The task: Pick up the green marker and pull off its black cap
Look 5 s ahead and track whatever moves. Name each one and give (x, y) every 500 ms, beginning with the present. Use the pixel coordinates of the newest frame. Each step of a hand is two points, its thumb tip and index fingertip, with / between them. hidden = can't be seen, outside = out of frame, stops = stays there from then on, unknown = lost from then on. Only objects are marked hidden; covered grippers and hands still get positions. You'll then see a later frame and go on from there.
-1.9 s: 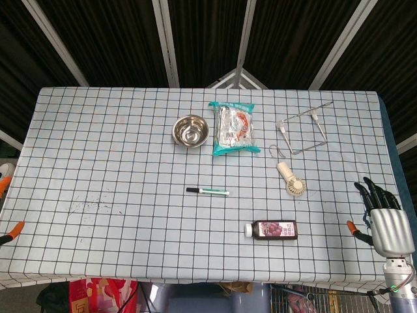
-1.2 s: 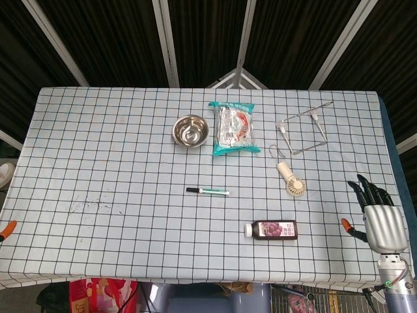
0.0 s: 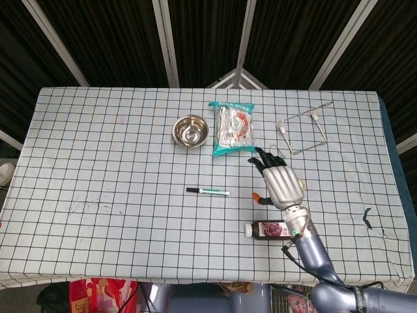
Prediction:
green and white marker: (212, 192) (212, 192) (212, 192) (212, 192) (212, 192) (212, 192) (212, 192) (211, 193) (215, 189) (219, 184) (207, 187)
black marker cap: (193, 190) (193, 190) (193, 190) (193, 190) (193, 190) (193, 190) (193, 190) (191, 192) (194, 189) (195, 184) (179, 189)
left robot hand: (1, 223)/(0, 181) outside outside outside outside outside outside outside outside (29, 206)/(18, 169) (82, 200)/(77, 169)
right robot hand: (253, 194)/(249, 160) (222, 198)/(216, 171) (216, 200)/(212, 183) (216, 199)/(213, 185) (216, 199)/(214, 187) (218, 197)/(217, 188) (220, 196)/(220, 189) (219, 196)/(218, 189) (223, 193)/(222, 186) (229, 189)/(228, 181) (218, 192)/(216, 183)

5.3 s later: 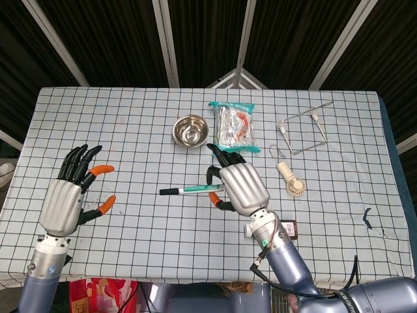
green and white marker: (199, 189) (183, 188) (170, 187) (166, 188) (167, 188) (167, 189) (167, 189) (175, 190) (187, 190) (198, 192) (201, 195)
black marker cap: (169, 192) (153, 186) (140, 188) (135, 186) (136, 186) (136, 186) (134, 185) (123, 187) (106, 190) (103, 194) (130, 187)
left robot hand: (113, 197)/(113, 168) (123, 197)/(122, 170) (126, 195)/(125, 171) (128, 191)/(128, 175) (131, 190)/(130, 179) (133, 189)/(132, 181) (132, 189)/(131, 181) (121, 190)/(119, 183) (104, 193)/(102, 185) (101, 198)/(100, 191) (128, 191)/(127, 183)
right robot hand: (212, 194)/(209, 184) (195, 194)/(194, 184) (183, 191)/(181, 181) (178, 194)/(177, 183) (179, 195)/(178, 184) (179, 195)/(177, 186) (180, 196)/(179, 186) (189, 195)/(187, 186) (201, 194)/(199, 185) (210, 197)/(209, 189) (214, 199)/(213, 191)

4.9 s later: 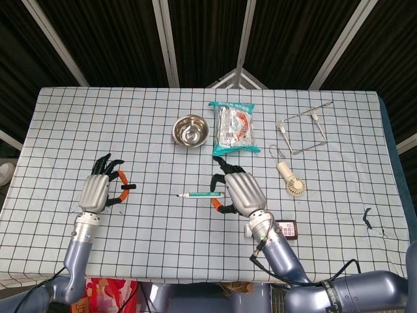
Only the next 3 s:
green and white marker: (201, 195) (203, 194) (208, 194) (214, 189) (219, 192) (224, 196) (227, 198)
black marker cap: (128, 186) (136, 188) (152, 193) stops
left robot hand: (126, 190)/(126, 183) (134, 191)/(134, 185) (135, 194)/(136, 167) (85, 193)/(78, 158) (27, 196)/(11, 158) (25, 199)/(9, 159) (37, 198)/(22, 157)
right robot hand: (214, 199)/(212, 191) (216, 200)/(215, 192) (220, 198)/(219, 190) (225, 195)/(224, 187) (229, 196)/(228, 189) (234, 200)/(233, 190) (239, 204)/(239, 176)

